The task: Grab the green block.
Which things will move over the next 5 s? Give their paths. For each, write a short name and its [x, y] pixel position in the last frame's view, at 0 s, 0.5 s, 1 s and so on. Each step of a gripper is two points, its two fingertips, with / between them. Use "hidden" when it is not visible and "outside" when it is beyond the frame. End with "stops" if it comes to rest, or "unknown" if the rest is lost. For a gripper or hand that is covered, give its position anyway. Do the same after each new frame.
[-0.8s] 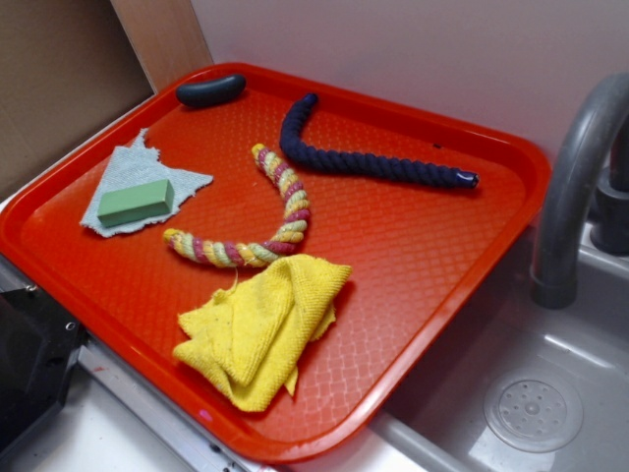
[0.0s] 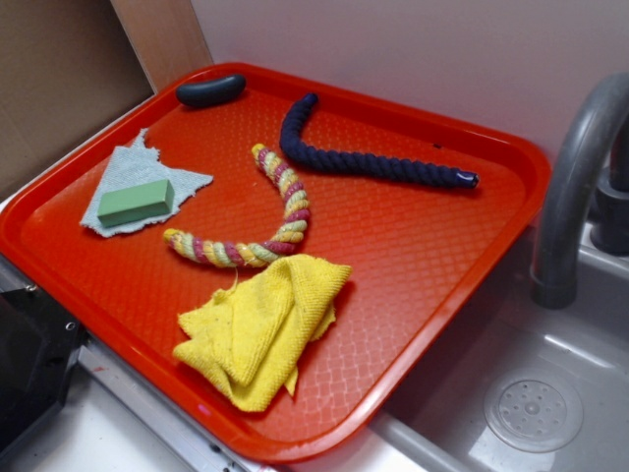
green block: [136, 203] [136, 203] [136, 203] [136, 203] [136, 203] [136, 203] [137, 199] [139, 190] [139, 179] [131, 173] [88, 104]
light blue cloth: [140, 187] [140, 187] [140, 187] [140, 187] [140, 187] [140, 187] [139, 188] [139, 189] [141, 188] [136, 185] [111, 160]
robot's right gripper: outside [22, 10]/[28, 40] [52, 21]/[41, 65] [80, 68]/[82, 112] [109, 126]/[108, 173] [120, 155]/[123, 205] [138, 178]/[143, 226] [147, 177]/[153, 223] [162, 167]/[166, 198] [165, 166]/[168, 188] [126, 101]/[139, 123]

